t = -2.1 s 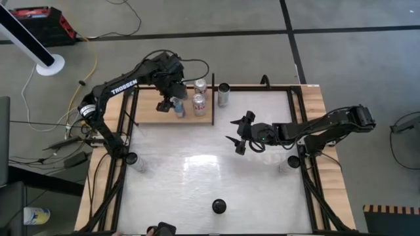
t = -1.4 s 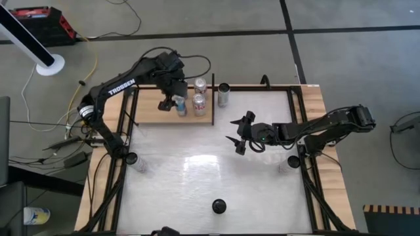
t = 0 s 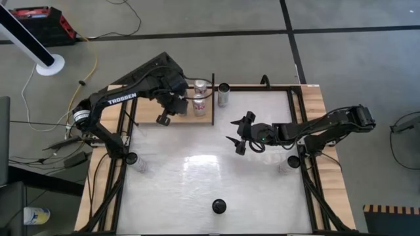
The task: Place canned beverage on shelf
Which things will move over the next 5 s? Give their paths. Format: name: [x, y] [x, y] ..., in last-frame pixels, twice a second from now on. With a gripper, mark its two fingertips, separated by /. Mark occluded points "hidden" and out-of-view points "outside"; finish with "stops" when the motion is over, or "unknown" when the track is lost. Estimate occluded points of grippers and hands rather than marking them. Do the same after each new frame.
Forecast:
robot's left gripper: [178, 113]/[178, 113] [177, 108]/[177, 108] [173, 105]/[173, 105] [171, 116]/[171, 116] [165, 131]/[165, 131] [156, 144]/[156, 144] [159, 147]/[159, 147] stops
robot's right gripper: [226, 136]/[231, 123] [226, 136]/[231, 123] [226, 136]/[231, 123] [226, 136]/[231, 123] [225, 135]/[230, 122] [222, 147]/[226, 134] [254, 167]/[262, 157] [280, 167]/[293, 161] [281, 168]/[292, 159] [285, 164]/[295, 154] [290, 164]/[300, 154]

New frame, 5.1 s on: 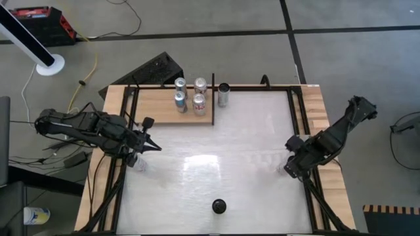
silver can with black top: [287, 166] [287, 166] [286, 166] [282, 168] [239, 152] [195, 136] stops
robot's left gripper: [162, 149]/[162, 149] [161, 149]/[161, 149] [161, 150]/[161, 150] [161, 150]/[161, 150] [161, 150]/[161, 150] [160, 147]/[160, 147] [160, 146]/[160, 146] [160, 146]/[160, 146] [172, 145]/[171, 147] [191, 131]/[188, 146] [201, 125]/[199, 140]
robot's right gripper: [291, 166]/[301, 156] [291, 167]/[301, 158] [288, 167]/[299, 158] [285, 168]/[293, 160] [246, 155]/[251, 144] [203, 137]/[204, 126] [206, 138]/[206, 127] [202, 140]/[203, 124] [219, 143]/[220, 129] [248, 140]/[251, 128] [243, 139]/[243, 137]

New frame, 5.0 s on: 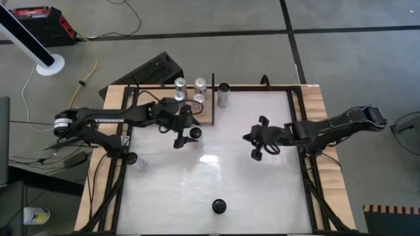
silver can with black top: [197, 137] [197, 137] [197, 137] [184, 126] [172, 116] [162, 108] stops
robot's left gripper: [201, 125]/[199, 140] [202, 128]/[201, 143] [200, 130]/[199, 140] [186, 123]/[185, 134] [166, 106]/[167, 116] [162, 97]/[163, 106] [164, 98]/[165, 106] [163, 93]/[165, 106] [162, 93]/[163, 107] [166, 117]/[166, 124] [165, 118]/[165, 118]
robot's right gripper: [243, 139]/[243, 137] [249, 134]/[250, 132] stops

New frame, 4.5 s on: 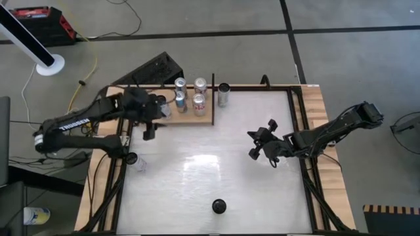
robot's left gripper: [166, 117]/[166, 124] [165, 118]/[165, 118] [163, 112]/[163, 112] [160, 106]/[160, 106] [160, 102]/[160, 102] [160, 101]/[160, 101] [160, 110]/[160, 110] [162, 114]/[162, 114] [164, 115]/[164, 115] [166, 116]/[166, 116] [167, 113]/[167, 113]

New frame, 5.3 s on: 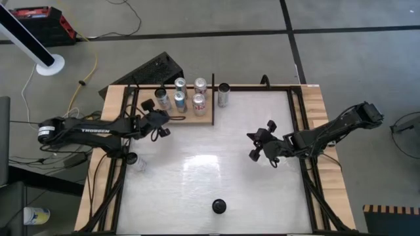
silver can with black top: [163, 100] [163, 100] [162, 97] [162, 93] [161, 90] stops
robot's left gripper: [167, 111]/[167, 111] [168, 109]/[168, 109] [167, 106]/[167, 106] [165, 101]/[165, 101] [164, 98]/[164, 98] [164, 100]/[164, 100] [163, 104]/[163, 104] [167, 124]/[167, 124] [154, 131]/[154, 131] [151, 133]/[151, 133] [154, 140]/[154, 140]
robot's right gripper: [247, 135]/[247, 134] [247, 135]/[247, 134] [247, 135]/[247, 134] [247, 135]/[247, 134] [247, 135]/[247, 134] [247, 135]/[247, 134] [247, 135]/[247, 134] [246, 127]/[246, 126] [246, 122]/[246, 121] [245, 123]/[246, 123] [241, 130]/[242, 129]

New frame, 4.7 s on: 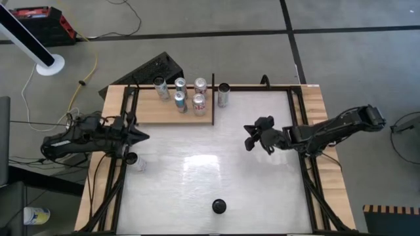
silver can with black top: [219, 206] [219, 206] [219, 206] [219, 206] [219, 206] [219, 206] [219, 206] [219, 206] [219, 207] [214, 201] [203, 182]
robot's left gripper: [149, 137]/[149, 137] [157, 144]/[157, 144] stops
robot's right gripper: [244, 126]/[245, 126] [236, 142]/[237, 141] [227, 182]/[227, 181] [218, 210]/[217, 204] [224, 217]/[220, 197] [222, 216]/[220, 196] [220, 216]/[218, 196] [217, 216]/[216, 199] [217, 215]/[216, 199] [213, 211]/[211, 196] [203, 191]/[199, 177]

